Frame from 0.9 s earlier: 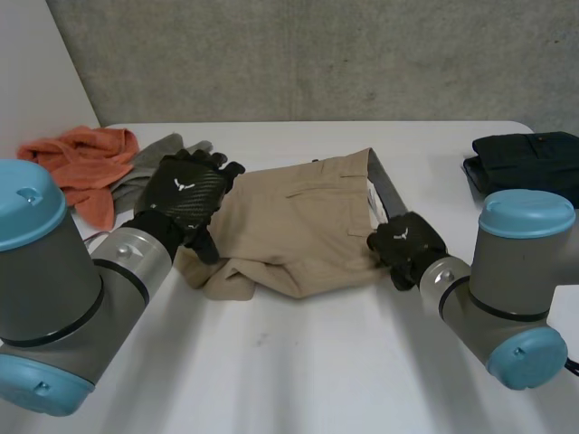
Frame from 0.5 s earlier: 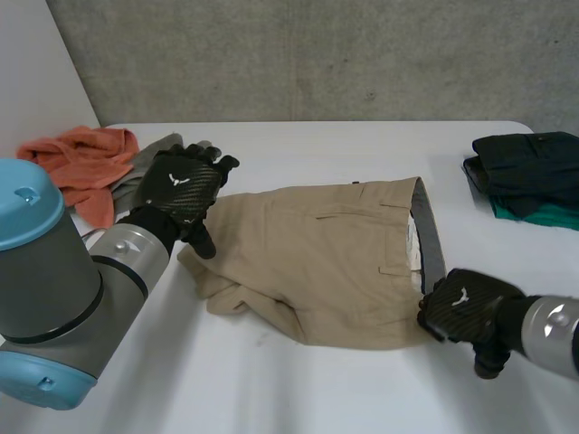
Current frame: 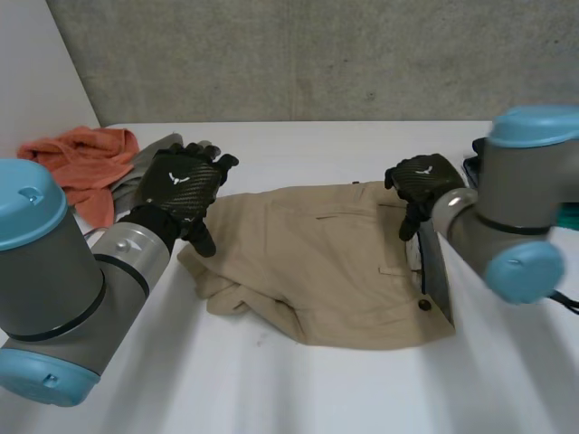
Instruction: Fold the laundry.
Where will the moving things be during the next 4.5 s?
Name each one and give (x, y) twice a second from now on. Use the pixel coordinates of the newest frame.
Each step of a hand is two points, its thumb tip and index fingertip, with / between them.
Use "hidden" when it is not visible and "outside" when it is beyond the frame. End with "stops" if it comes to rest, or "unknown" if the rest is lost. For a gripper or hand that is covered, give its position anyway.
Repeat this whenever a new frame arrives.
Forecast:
khaki shorts: (327, 264) (324, 235) (321, 206) (318, 176) (262, 90) (280, 166) (290, 211) (290, 209) (289, 204) (289, 203)
left black-gloved robot hand: (208, 252)/(235, 161) (194, 201)/(214, 134) (180, 149)/(192, 107) (166, 98)/(171, 80) outside outside (196, 182)/(201, 111) (207, 305)/(225, 260) (194, 261)/(211, 223) (195, 250)/(214, 226)
right black-gloved robot hand: (404, 237)/(388, 185) (409, 187)/(394, 142) (413, 136)/(400, 99) (418, 86)/(406, 56) outside outside (394, 235)/(367, 173) (383, 283)/(357, 243) (377, 269)/(352, 235) (384, 261)/(359, 233)

